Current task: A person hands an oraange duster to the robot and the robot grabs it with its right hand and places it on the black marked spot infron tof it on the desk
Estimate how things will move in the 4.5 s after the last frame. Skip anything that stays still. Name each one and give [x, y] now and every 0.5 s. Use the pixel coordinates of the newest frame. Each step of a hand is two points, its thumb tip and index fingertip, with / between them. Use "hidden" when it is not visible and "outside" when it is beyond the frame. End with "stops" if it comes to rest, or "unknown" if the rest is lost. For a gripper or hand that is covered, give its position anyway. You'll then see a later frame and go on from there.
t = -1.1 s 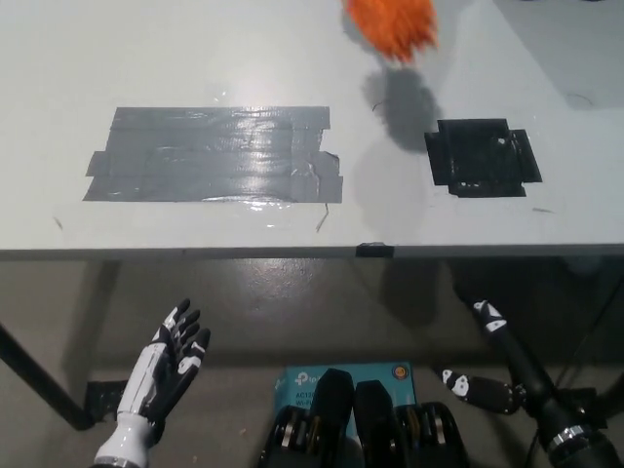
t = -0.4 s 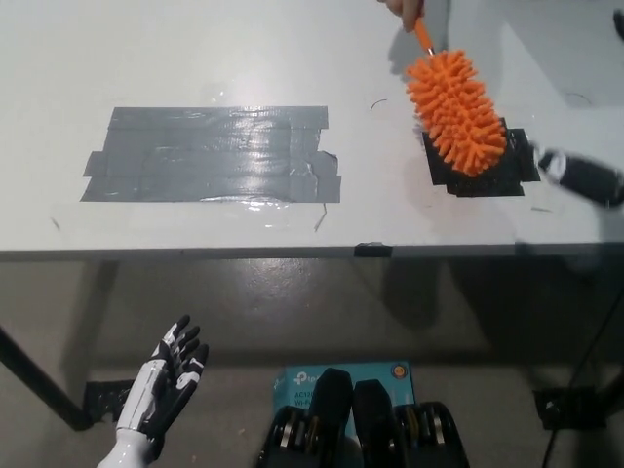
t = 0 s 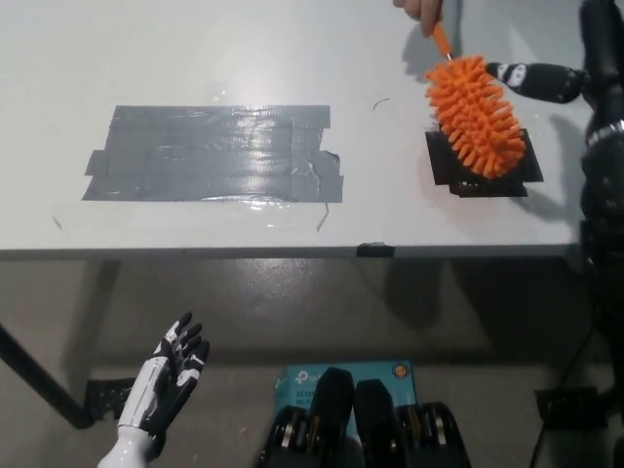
orange duster: [471, 106] [487, 88] [478, 95] [476, 83] [471, 28] [491, 9] [511, 40] [486, 98] [467, 137] [463, 145]
left robot hand: [207, 341]/[190, 312] [209, 337]/[192, 308] [212, 329]/[194, 298] [213, 324]/[194, 293] [214, 321]/[196, 290] [211, 321]/[195, 292] [209, 314]/[192, 285] [209, 308]/[193, 278] [211, 306]/[196, 276] [209, 313]/[193, 282]
right robot hand: [487, 68]/[588, 0] [461, 110]/[522, 34] [446, 129]/[496, 65] [466, 120]/[497, 65] [456, 56]/[493, 11] [467, 18]/[506, 0] [494, 67]/[533, 18] [469, 121]/[507, 69] [447, 119]/[461, 64] [434, 108]/[455, 27]
human hand: [427, 34]/[439, 20] [443, 21]/[454, 6] [437, 26]/[449, 9] [437, 31]/[449, 14] outside outside outside outside outside outside

